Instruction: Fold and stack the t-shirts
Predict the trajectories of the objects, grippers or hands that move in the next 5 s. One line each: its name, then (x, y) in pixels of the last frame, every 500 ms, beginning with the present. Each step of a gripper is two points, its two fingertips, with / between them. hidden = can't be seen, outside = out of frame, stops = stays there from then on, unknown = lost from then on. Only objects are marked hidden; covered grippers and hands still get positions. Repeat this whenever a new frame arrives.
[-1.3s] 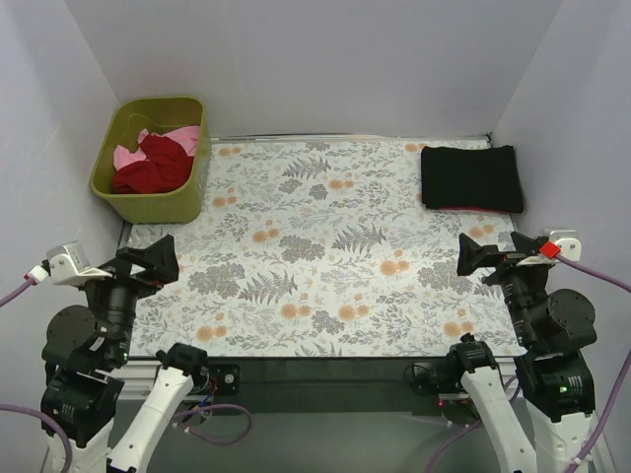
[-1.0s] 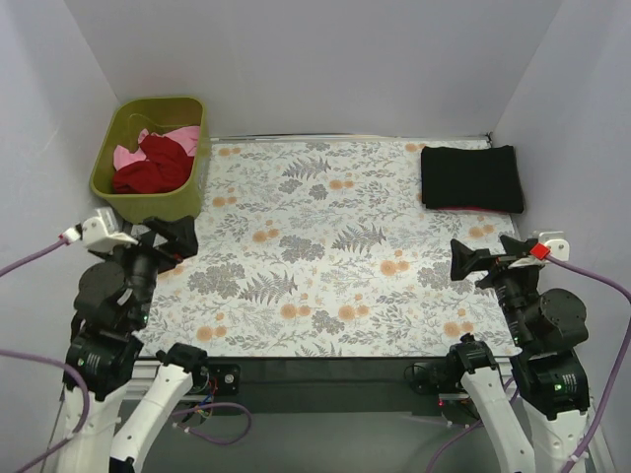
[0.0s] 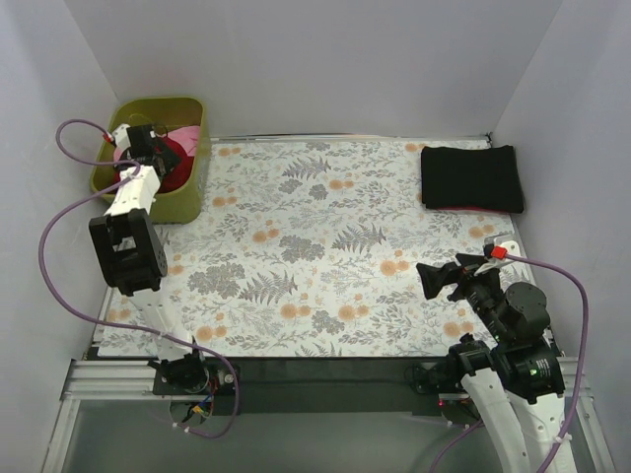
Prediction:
red t-shirt: (155, 168) (216, 164) (277, 160) (332, 176) (363, 268) (363, 268) (362, 267) (349, 259) stops
robot's left gripper: (151, 183)/(171, 164) (161, 168)/(164, 166) (178, 80)/(181, 78) (357, 137)/(360, 137) (262, 260)/(289, 256) (283, 293)/(311, 292) (273, 295)/(288, 293) (271, 218)/(289, 214) (282, 226)/(311, 225) (363, 310)/(378, 317) (375, 317)/(392, 325)
robot's right gripper: (419, 262)/(454, 253) (415, 264)/(449, 255) (414, 265)/(447, 255) (420, 260)/(455, 249) (412, 262)/(445, 253) (396, 284)/(422, 284) (384, 313)/(407, 313) (312, 327)/(331, 320) (363, 265)/(388, 265) (413, 268)/(447, 273) (419, 270)/(454, 277)

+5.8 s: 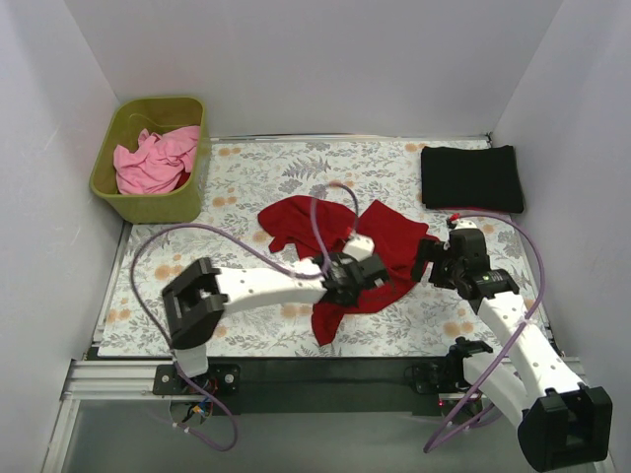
red t-shirt: (347, 256) (341, 251) (336, 246) (337, 240) (340, 236) (340, 236) (338, 234) (333, 236) (332, 245) stops
robot's left gripper: (340, 295)/(343, 296) (251, 235)/(255, 234) (237, 240)/(240, 239) (217, 227)/(220, 226) (237, 239)/(241, 238) (237, 244)/(240, 244) (233, 233)/(236, 232) (197, 210)/(200, 209) (231, 240)/(234, 240) (223, 236)/(226, 236) (224, 237)/(227, 237)
robot's right gripper: (414, 271)/(446, 277) (414, 268)/(437, 274) (413, 265)/(419, 268) (440, 212)/(441, 212) (426, 223)/(442, 226) (434, 252)/(446, 260) (438, 246)/(438, 246) (477, 213)/(478, 213) (440, 239)/(440, 240) (426, 218)/(438, 221) (439, 246)/(451, 255)

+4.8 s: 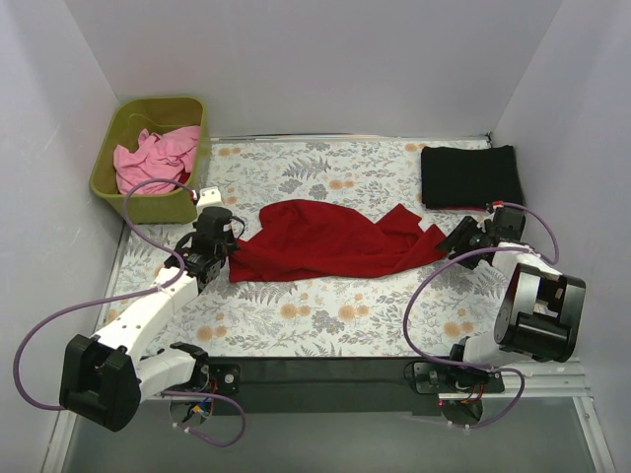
red t-shirt: (331, 243) (331, 243) (332, 240) (333, 237) (333, 239) (333, 239) (333, 239) (333, 239) (333, 239) (333, 239) (330, 224)
robot's left gripper: (224, 237)/(227, 236) (224, 237)/(227, 237) (224, 238)/(227, 237) (223, 217)/(226, 216) (230, 250)/(233, 249) (231, 246)/(234, 245) (231, 246)/(233, 245) (230, 245)/(233, 245) (230, 246)/(233, 245) (230, 245)/(233, 245) (222, 214)/(224, 213)
robot's right gripper: (438, 246)/(449, 255) (435, 243)/(445, 251) (439, 245)/(440, 246) (449, 225)/(450, 225) (437, 254)/(439, 256) (435, 249)/(439, 253) (434, 244)/(439, 248) (434, 251)/(439, 255) (433, 256)/(439, 262) (436, 258)/(441, 263) (441, 236)/(442, 236)

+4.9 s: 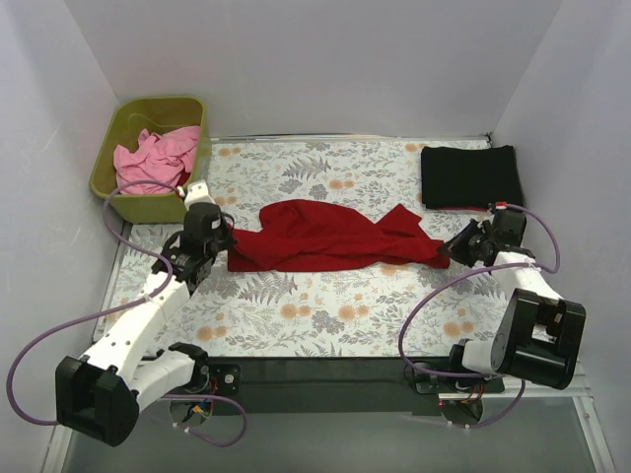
red t-shirt: (333, 239) (319, 163) (293, 138) (304, 168) (340, 169) (320, 89) (319, 169) (317, 219) (317, 217) (317, 208) (317, 206)
robot's left gripper: (225, 230)/(228, 229) (168, 55)/(171, 53) (94, 7)/(98, 5) outside (196, 29)/(198, 27) (170, 26)/(173, 25) (198, 208)/(200, 206) (200, 267)/(201, 265) (198, 259)/(200, 257) (206, 219)/(209, 218) (215, 191)/(218, 190)
robot's right gripper: (439, 247)/(439, 248) (486, 87)/(486, 88) (518, 61)/(518, 61) (505, 56)/(506, 56) (482, 29)/(482, 29) (494, 54)/(494, 53) (436, 209)/(436, 209) (435, 256)/(436, 256) (442, 265)/(442, 265) (439, 241)/(439, 241) (428, 232)/(428, 232)

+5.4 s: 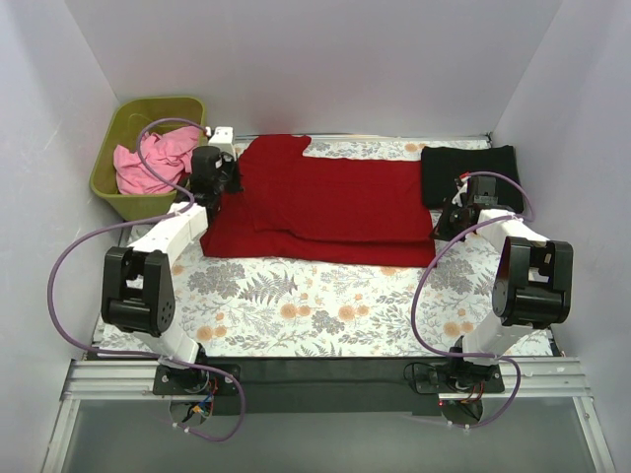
red t-shirt: (317, 205) (317, 205) (317, 205) (317, 205) (317, 205) (317, 205) (318, 210) (319, 225) (319, 236) stops
robot's left gripper: (239, 175)/(241, 175) (238, 172)/(259, 173) (211, 218)/(238, 206) (200, 257)/(222, 241) (205, 258)/(219, 248) (209, 252)/(215, 248) (208, 252)/(211, 250) (199, 284)/(201, 281) (185, 299)/(198, 280) (198, 264)/(212, 250) (213, 281)/(223, 273)
robot's right gripper: (431, 236)/(431, 236) (429, 234)/(437, 237) (424, 255)/(439, 262) (422, 259)/(435, 266) (421, 261)/(434, 268) (424, 256)/(436, 264) (435, 260)/(435, 260) (444, 278)/(444, 278) (446, 283)/(455, 290) (373, 245)/(386, 242) (274, 248)/(279, 238)

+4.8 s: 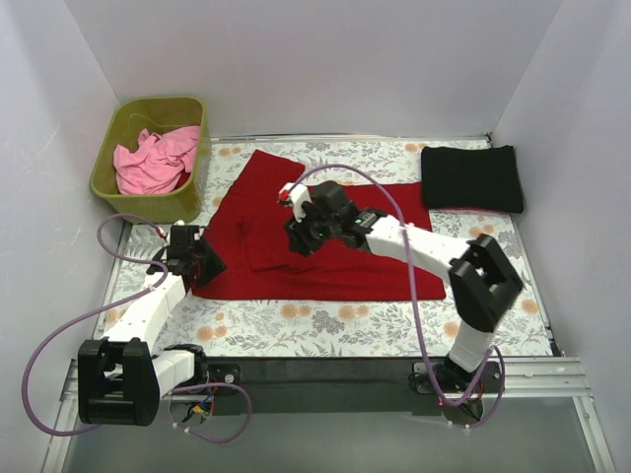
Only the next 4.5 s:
robot's right gripper: (290, 248)/(297, 239) (253, 263)/(256, 253) (252, 272)/(254, 265) (254, 265)/(254, 265) (277, 245)/(277, 245) (283, 232)/(283, 232) (293, 232)/(300, 229) (369, 228)/(381, 227) (413, 264)/(423, 269) (407, 262)/(420, 265)

